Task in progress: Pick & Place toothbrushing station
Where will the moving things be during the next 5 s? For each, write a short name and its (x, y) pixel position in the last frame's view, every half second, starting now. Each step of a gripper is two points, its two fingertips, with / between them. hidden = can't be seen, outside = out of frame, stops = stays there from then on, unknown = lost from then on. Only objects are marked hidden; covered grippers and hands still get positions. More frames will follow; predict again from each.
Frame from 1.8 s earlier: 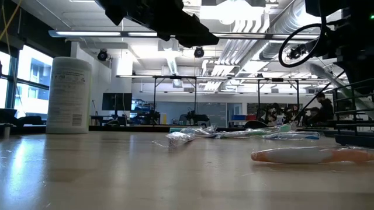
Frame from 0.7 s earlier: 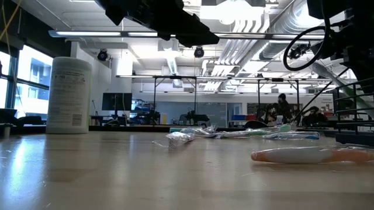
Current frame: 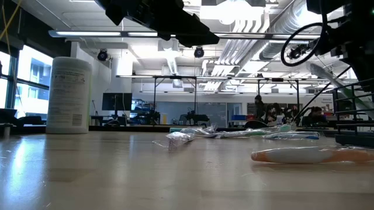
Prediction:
robot's left gripper: (217, 40)/(207, 30) (215, 43)/(204, 34) (174, 84)/(154, 76) (68, 98)/(30, 83) (4, 94)/outside outside outside outside outside outside outside
robot's right gripper: (373, 92)/(367, 90) outside/(373, 64) outside outside outside outside outside outside outside outside outside

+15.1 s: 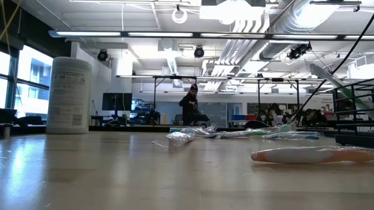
teal mouthwash bottle: hidden (362, 22) hidden hidden hidden (371, 58) hidden (369, 42) hidden hidden hidden
robot's left gripper: outside outside (167, 3)/outside (167, 3)/outside (167, 3)/outside (165, 15)/(157, 6) (164, 17)/(157, 7) (159, 22)/(150, 13) (154, 27)/(143, 20) stops

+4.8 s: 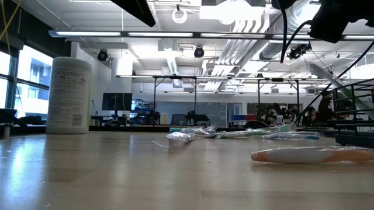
teal mouthwash bottle: hidden hidden (373, 87) (373, 90) (372, 93) (372, 94) hidden hidden hidden hidden (370, 107)
robot's left gripper: (153, 26)/(142, 17) (153, 26)/(141, 18) (152, 29)/(139, 22) (149, 36)/(137, 30) stops

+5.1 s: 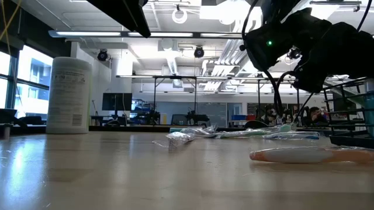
robot's right gripper: outside outside outside outside (334, 61)/(338, 61) (331, 58)/(341, 59) (329, 80)/(340, 80) (318, 81)/(326, 81) (320, 81)/(321, 81) (320, 80)/(320, 80) (320, 77)/(320, 77)

